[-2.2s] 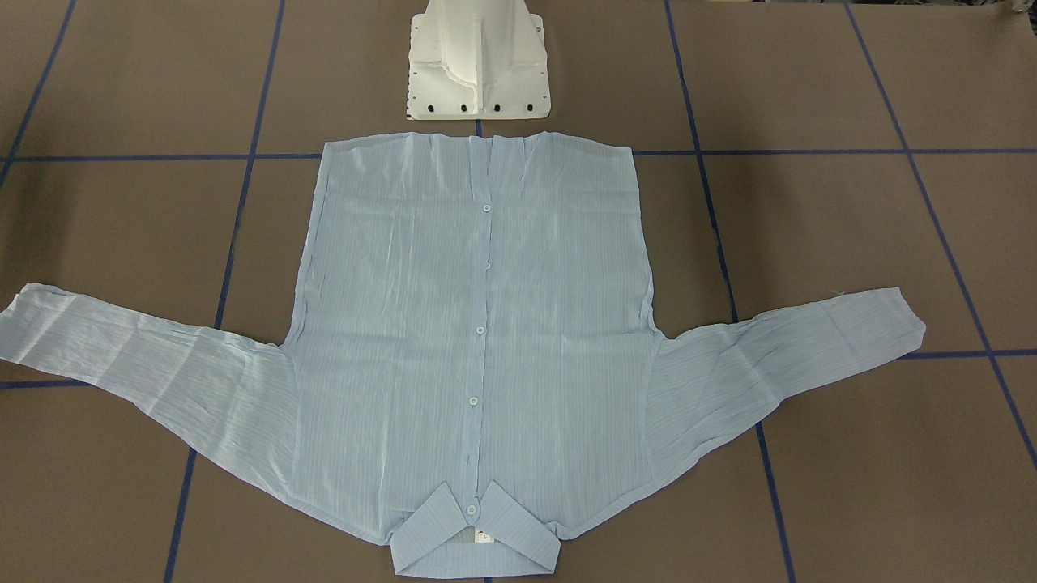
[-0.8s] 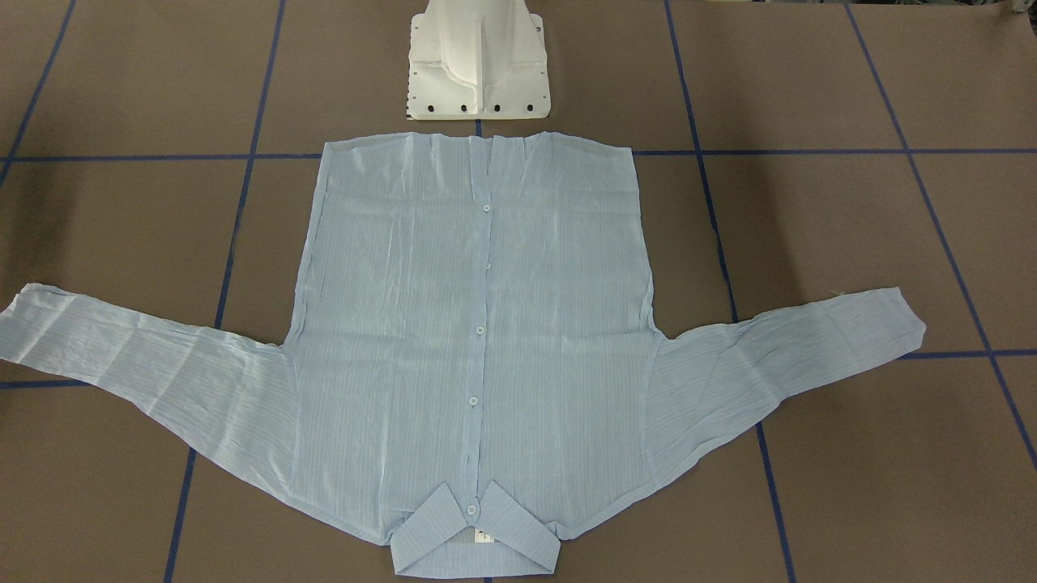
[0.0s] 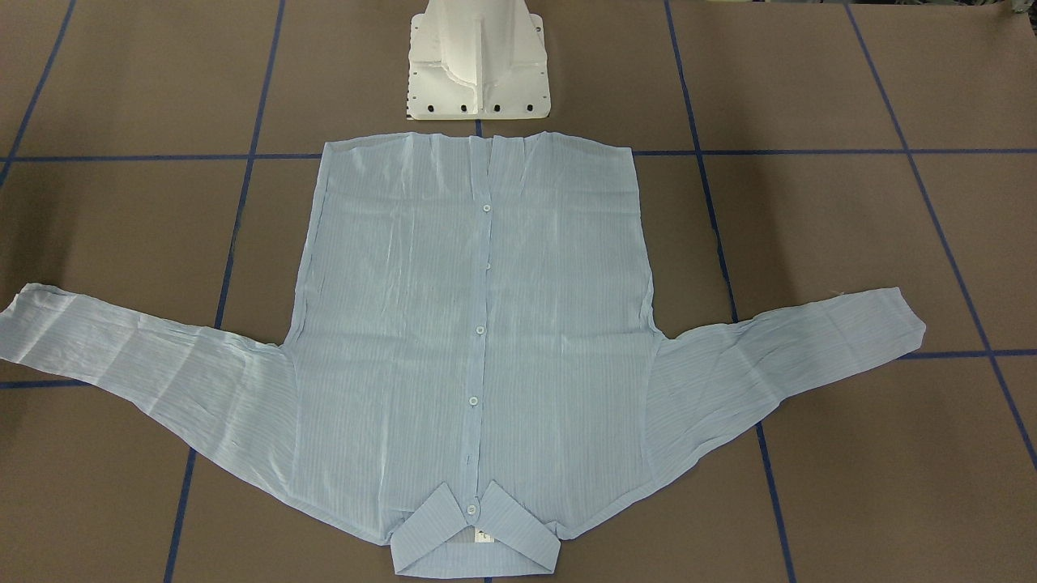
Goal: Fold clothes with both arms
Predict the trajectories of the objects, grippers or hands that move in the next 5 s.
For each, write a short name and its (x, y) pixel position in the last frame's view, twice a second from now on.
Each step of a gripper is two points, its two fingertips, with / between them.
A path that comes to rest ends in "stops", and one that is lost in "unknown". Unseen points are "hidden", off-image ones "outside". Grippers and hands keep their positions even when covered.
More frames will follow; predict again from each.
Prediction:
robot's right gripper: outside outside outside outside outside outside outside (4, 333)/(4, 333) (3, 334)/outside (3, 334)/outside outside

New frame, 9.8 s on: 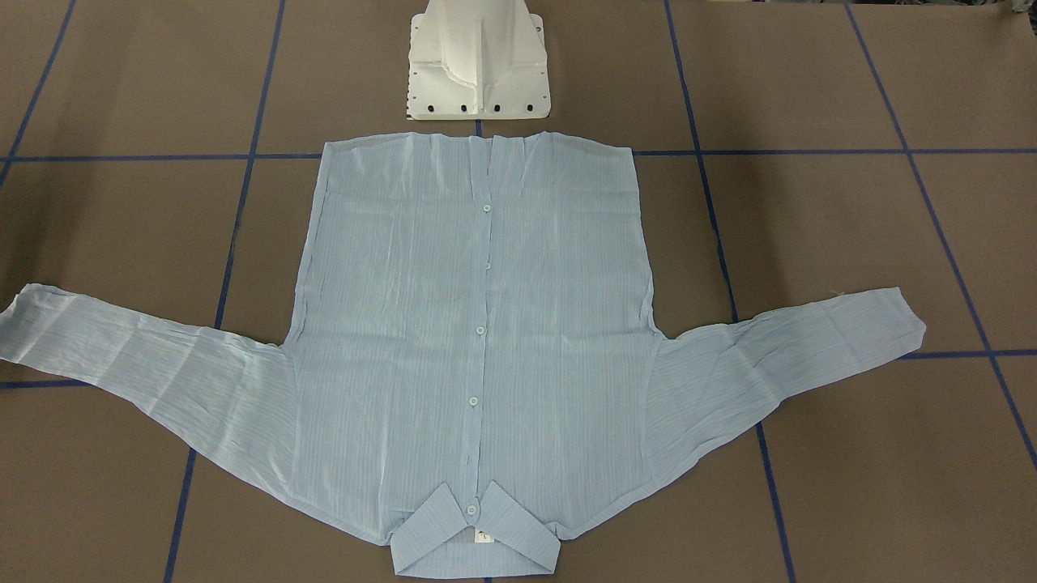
light blue button-up shirt: (470, 356) (470, 356) (470, 356) (470, 356) (470, 356) (470, 356) (470, 356) (471, 356) (473, 356) (483, 356) (495, 356)
robot's right gripper: outside outside outside (11, 340)/outside (11, 339)/outside (18, 338)/outside (7, 340)/outside (5, 345)/(5, 345) (23, 346)/(22, 346) (157, 319)/(156, 319) (365, 337)/(365, 337)

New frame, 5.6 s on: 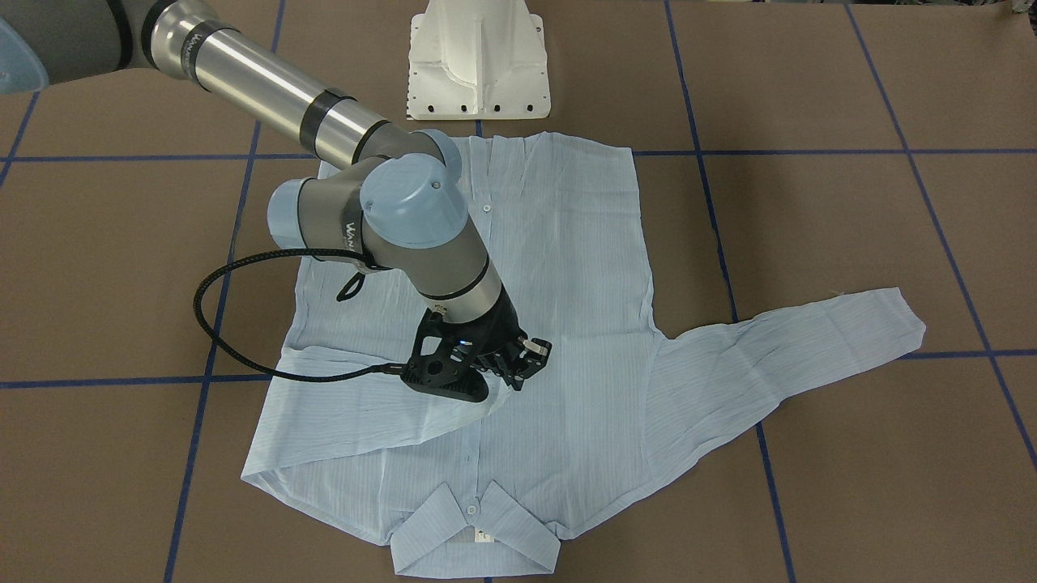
light blue button-up shirt: (509, 356) (511, 356) (512, 356) (512, 356) (512, 356) (512, 356) (511, 356) (508, 356) (506, 356) (494, 356) (477, 355)
robot's left gripper: outside outside outside outside/(1006, 264) (1005, 320)/(952, 313) (962, 339)/(920, 332) (938, 336)/(901, 330) (923, 332)/(904, 329) (871, 331)/(871, 331) (700, 341)/(700, 341) (482, 350)/(481, 350)
robot's right gripper: (517, 385)/(517, 384) (551, 383)/(550, 383) (610, 363)/(578, 357) (635, 343)/(572, 334) (580, 339)/(520, 334) (567, 342)/(507, 338) (566, 342)/(506, 338) (566, 342)/(507, 338) (535, 346)/(476, 343) (377, 358)/(318, 358) (227, 367)/(169, 367)

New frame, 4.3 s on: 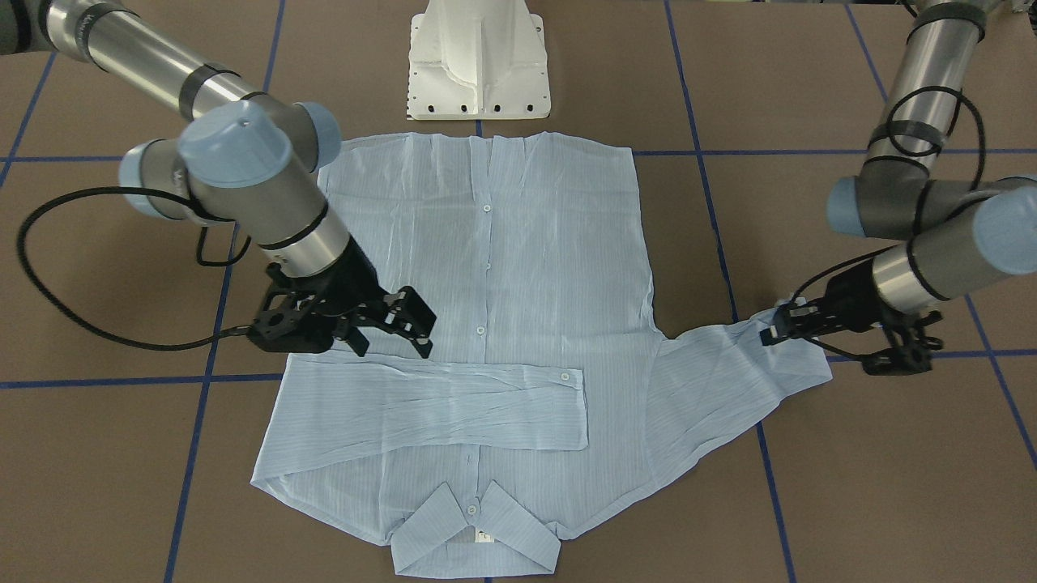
light blue button-up shirt: (499, 356) (482, 355) (475, 354) stops
robot's left gripper: (772, 342)/(772, 342) (543, 348)/(543, 348) (395, 346)/(394, 346) (373, 329)/(334, 329) (464, 295)/(409, 289) (551, 313)/(502, 303) (568, 318)/(519, 308) (569, 318)/(520, 308) (583, 309)/(537, 305) (614, 223)/(573, 221) (636, 153)/(599, 156)
robot's right gripper: (436, 353)/(378, 351) (255, 368)/(197, 369) (210, 361)/(153, 361) (247, 340)/(190, 341) (333, 261)/(284, 258) (361, 161)/(318, 152) (358, 153)/(320, 140) (350, 156)/(324, 147) (335, 149)/(334, 149) stops

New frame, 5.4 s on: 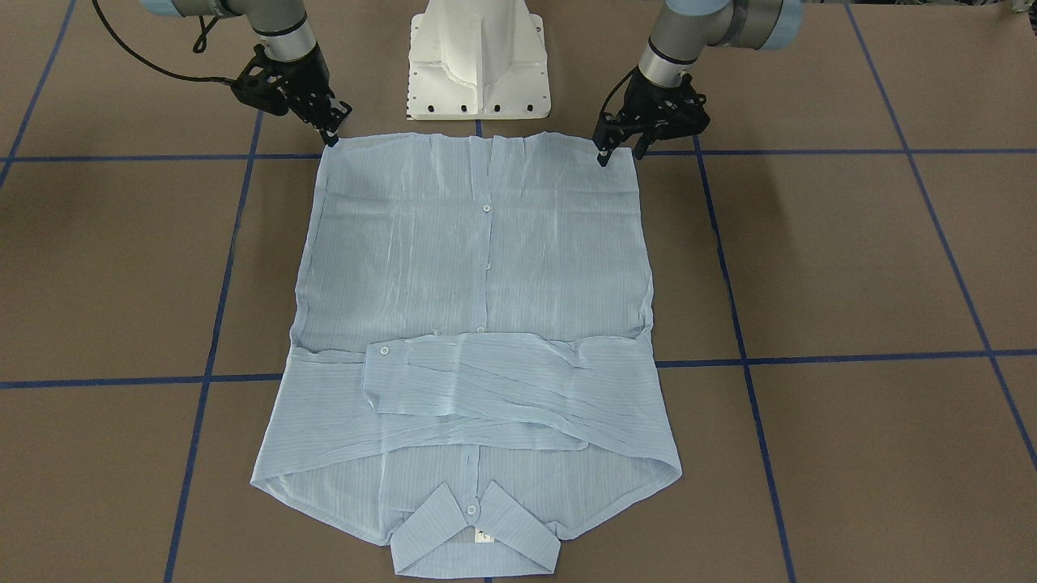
light blue button-up shirt: (472, 353) (472, 353) (472, 353) (472, 353) (471, 345) (470, 335) (470, 334) (471, 364) (472, 393) (473, 414) (472, 416)
robot's left gripper: (634, 160)/(600, 166) (634, 160)/(602, 166) (637, 156)/(607, 163) (626, 155)/(614, 159) (623, 142)/(623, 142) (610, 96)/(609, 96) (627, 153)/(627, 153) (697, 288)/(697, 288) (704, 407)/(704, 407) (691, 474)/(690, 474) (691, 481)/(678, 487)
robot's right gripper: (333, 145)/(333, 145) (336, 144)/(335, 144) (338, 143)/(338, 143) (340, 142)/(339, 142) (339, 140)/(339, 140) (313, 108)/(313, 107) (290, 153)/(290, 153) (246, 275)/(246, 275) (250, 401)/(250, 401) (248, 441)/(248, 441) (255, 444)/(253, 443)

